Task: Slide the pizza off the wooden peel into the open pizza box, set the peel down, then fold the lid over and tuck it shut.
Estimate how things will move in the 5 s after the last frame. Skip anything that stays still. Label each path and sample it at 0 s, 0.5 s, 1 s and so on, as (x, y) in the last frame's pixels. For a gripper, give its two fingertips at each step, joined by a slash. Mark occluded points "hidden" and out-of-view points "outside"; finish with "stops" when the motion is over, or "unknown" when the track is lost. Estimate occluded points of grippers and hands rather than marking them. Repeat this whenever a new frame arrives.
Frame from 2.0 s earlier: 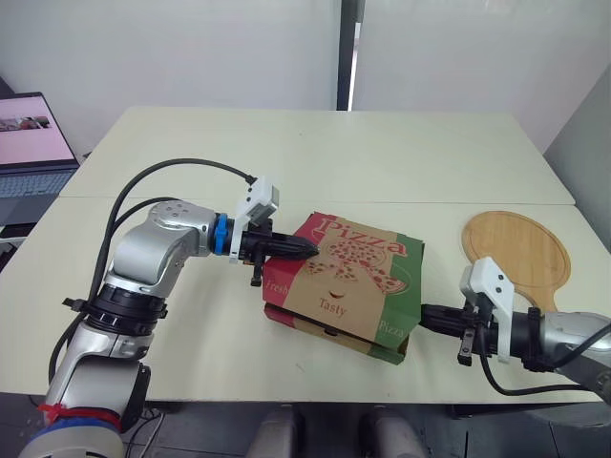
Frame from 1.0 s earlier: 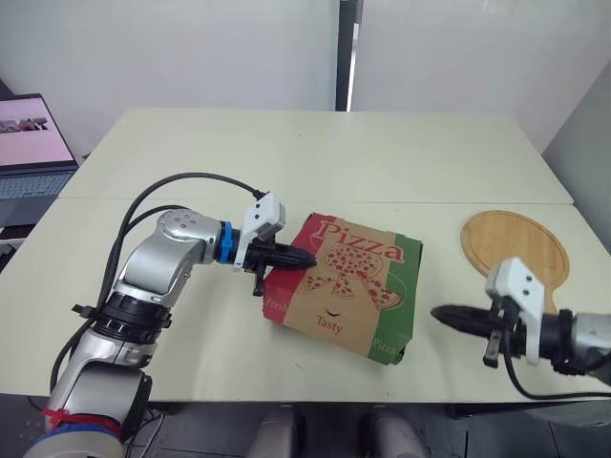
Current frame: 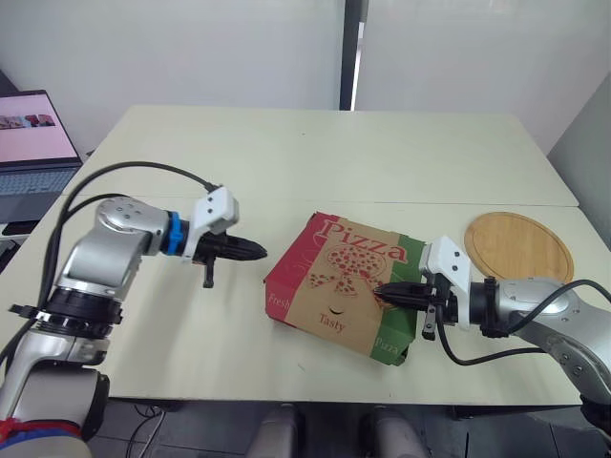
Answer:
left gripper: (266, 251)/(265, 256) (284, 272)/(282, 277) (303, 264)/(301, 269) (316, 267)/(314, 272) (316, 269)/(314, 273) (317, 269)/(315, 273) (318, 268)/(316, 272) stops
right gripper: (373, 289)/(373, 294) (372, 293)/(372, 297) (371, 292)/(371, 297) (370, 292)/(370, 297) (391, 289)/(388, 339) (395, 293)/(392, 354) (389, 285)/(380, 344) (385, 282)/(374, 338) (397, 287)/(386, 343) (454, 299)/(441, 347) (418, 330)/(418, 334)

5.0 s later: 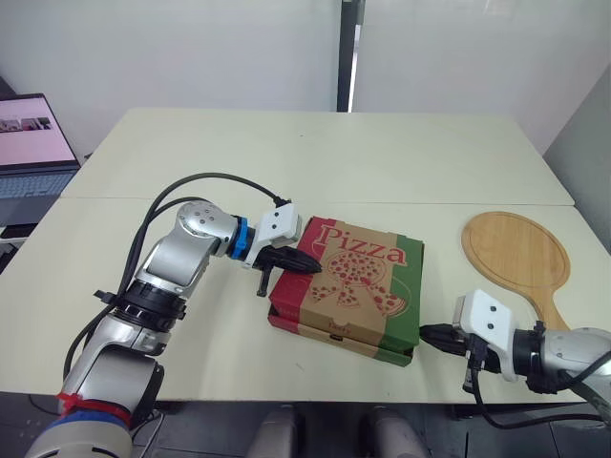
left gripper: (322, 267)/(320, 271) (322, 267)/(320, 272) (322, 266)/(320, 271) (297, 251)/(295, 256) (271, 278)/(269, 283) (278, 292)/(276, 296) (290, 295)/(288, 299) (301, 297)/(299, 302) (291, 299)/(290, 303) (264, 299)/(263, 303) (221, 296)/(221, 299)
right gripper: (418, 330)/(418, 334) (413, 337)/(413, 341) (373, 299)/(373, 303) (342, 295)/(342, 300) (336, 297)/(336, 302) (336, 298)/(336, 303) (339, 299)/(339, 303) (343, 299)/(343, 303) (384, 288)/(384, 292) (445, 273)/(444, 277) (484, 270)/(484, 274)

